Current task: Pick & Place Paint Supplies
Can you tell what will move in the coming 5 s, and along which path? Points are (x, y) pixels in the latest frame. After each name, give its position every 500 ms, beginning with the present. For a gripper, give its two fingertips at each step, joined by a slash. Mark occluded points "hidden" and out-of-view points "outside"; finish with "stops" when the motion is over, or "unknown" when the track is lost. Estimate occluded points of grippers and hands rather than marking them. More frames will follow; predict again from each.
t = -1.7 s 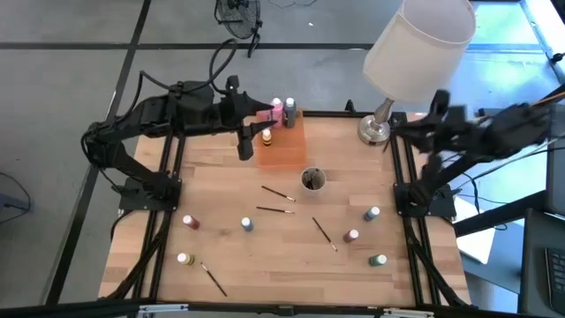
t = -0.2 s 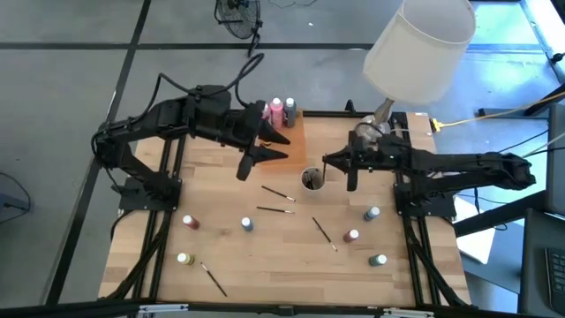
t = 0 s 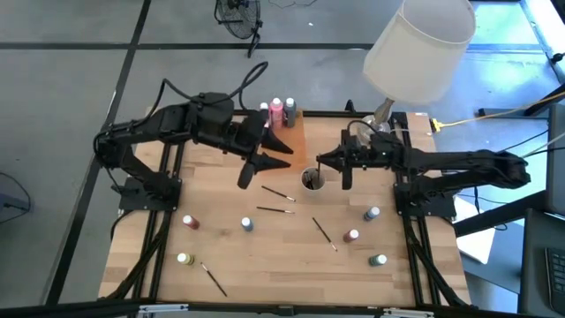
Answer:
robot's left gripper: (293, 153)/(291, 165) (292, 166)/(290, 178) (289, 181)/(286, 194) (289, 182)/(286, 195) (279, 193)/(277, 204) (250, 198)/(252, 208) (240, 206)/(240, 216) (243, 213)/(239, 223) (253, 230)/(248, 241) (249, 222)/(243, 235) (249, 219)/(243, 231)
robot's right gripper: (316, 159)/(316, 158) (312, 165)/(312, 165) (312, 170)/(312, 167) (314, 167)/(314, 158) (339, 176)/(333, 163) (339, 183)/(334, 170) (336, 185)/(331, 172) (339, 195)/(333, 182) (339, 198)/(333, 184) (336, 194)/(331, 182) (329, 204)/(326, 192)

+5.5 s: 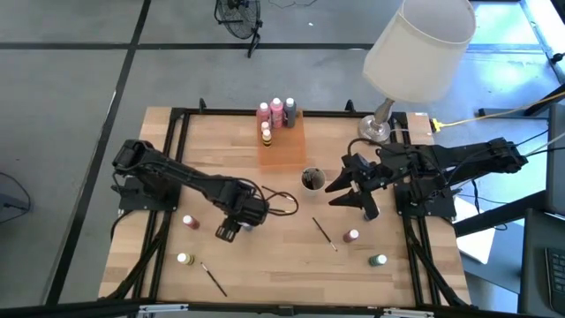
blue paint bottle: (247, 224) (247, 224) (247, 224) (247, 224) (247, 224) (247, 223) (248, 215) (252, 193) (258, 164) (265, 140) (267, 143)
robot's left gripper: (243, 213)/(238, 225) (247, 215)/(242, 226) (249, 215)/(244, 227) (251, 216)/(245, 228) (250, 218)/(246, 227) (249, 219)/(246, 226) (246, 212)/(244, 219) (247, 181)/(246, 188) (251, 155)/(249, 162) (262, 132)/(261, 139) (267, 138)/(265, 144)
robot's right gripper: (329, 204)/(325, 192) (329, 204)/(325, 192) (329, 204)/(325, 192) (329, 204)/(325, 192) (329, 204)/(325, 192) (329, 204)/(325, 192) (332, 209)/(326, 196) (353, 218)/(340, 206) (354, 204)/(341, 191) (346, 188)/(337, 176) (342, 177)/(334, 165)

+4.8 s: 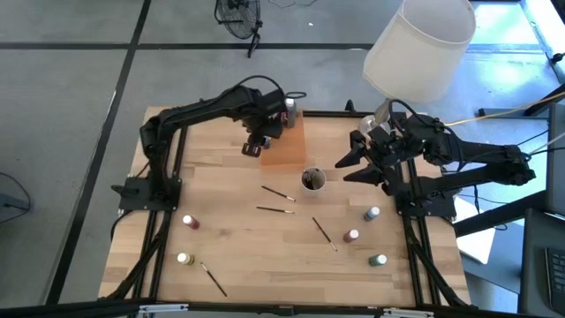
robot's left gripper: (266, 135)/(264, 142) (271, 137)/(268, 142) (270, 137)/(268, 143) (269, 140)/(266, 145) (269, 141)/(266, 147) (268, 143)/(266, 149) (267, 142)/(264, 151) (265, 136)/(263, 145) (264, 120)/(261, 132) (251, 134)/(250, 147) (226, 168)/(230, 179)

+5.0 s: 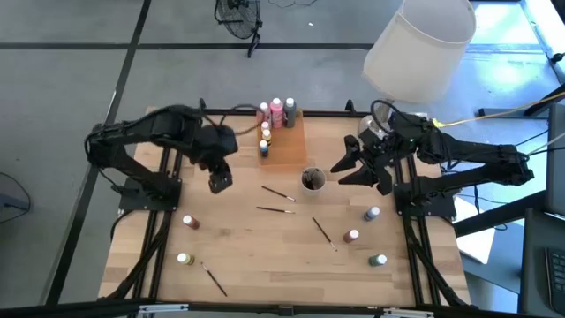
robot's left gripper: (227, 165)/(231, 176) (218, 194)/(226, 203) (213, 219)/(221, 228) (190, 244)/(200, 252) (176, 267)/(187, 274) (164, 257)/(174, 265) (171, 253)/(180, 261) (169, 254)/(179, 262) (173, 256)/(183, 267) (174, 254)/(184, 264) (179, 252)/(188, 264)
robot's right gripper: (338, 183)/(330, 172) (341, 201)/(331, 190) (346, 219)/(336, 207) (338, 221)/(328, 209) (322, 224)/(312, 212) (319, 240)/(309, 230) (322, 251)/(311, 241) stops

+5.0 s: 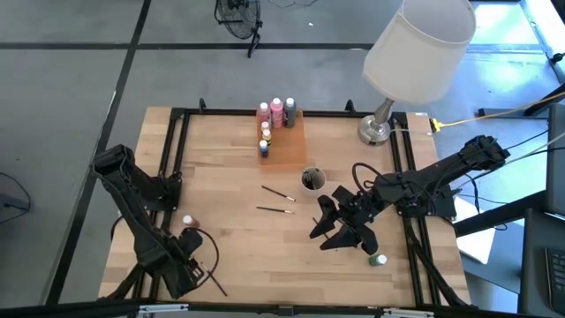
robot's right gripper: (320, 249)/(310, 238) (319, 249)/(310, 238) (320, 249)/(310, 238) (320, 249)/(310, 238) (320, 249)/(310, 238) (320, 249)/(310, 238) (319, 249)/(310, 238) (318, 247)/(309, 237) (318, 247)/(309, 237) (321, 250)/(310, 239) (340, 260)/(324, 250)

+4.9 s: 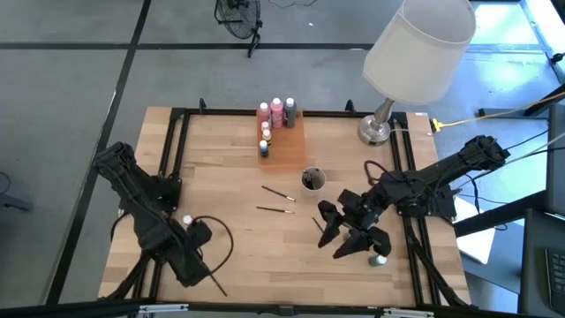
robot's left gripper: (188, 253)/(192, 260) (206, 235)/(210, 242) (230, 200)/(233, 206) (241, 178)/(245, 184) (247, 157)/(249, 163) (258, 147)/(260, 153) (261, 147)/(263, 152) (262, 147)/(263, 153) stops
robot's right gripper: (333, 257)/(318, 247) (365, 262)/(344, 254) (380, 250)/(358, 242) (382, 242)/(362, 234) (377, 220)/(358, 211) (363, 203)/(348, 193) (358, 197)/(345, 186) stops

